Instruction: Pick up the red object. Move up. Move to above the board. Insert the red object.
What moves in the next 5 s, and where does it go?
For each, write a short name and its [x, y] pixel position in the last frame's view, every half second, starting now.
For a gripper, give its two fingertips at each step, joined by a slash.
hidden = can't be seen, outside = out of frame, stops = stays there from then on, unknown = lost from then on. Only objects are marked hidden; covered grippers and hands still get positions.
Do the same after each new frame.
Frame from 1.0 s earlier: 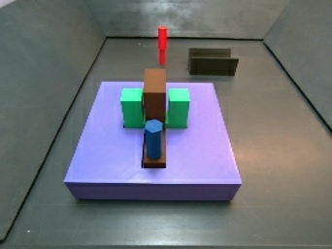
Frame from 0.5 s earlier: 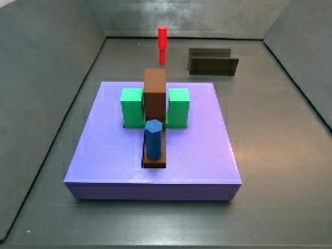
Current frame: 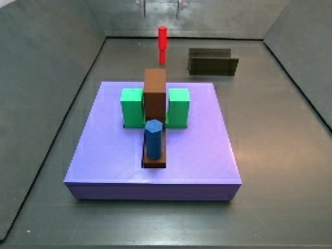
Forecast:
red peg: [162, 45] [162, 45] [162, 45] [160, 43] [161, 42] [160, 42] [159, 27] [157, 2] hidden hidden hidden
gripper: [177, 16]/[144, 15] [178, 30]/[147, 28] [176, 41]/[146, 39] [167, 39]/[154, 38] [168, 39]/[155, 38] [167, 38]/[153, 37] [166, 21]/[152, 20] outside outside outside outside

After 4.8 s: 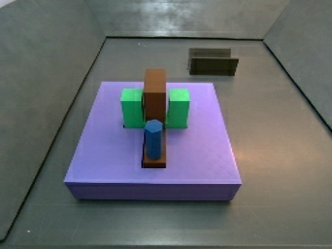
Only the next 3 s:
red peg: hidden hidden hidden [158, 25] [158, 42] [157, 59] [157, 70]
gripper: outside outside outside [170, 12]/[146, 11] [169, 45]/[146, 44] [168, 59]/[146, 58] [166, 72]/[146, 71]

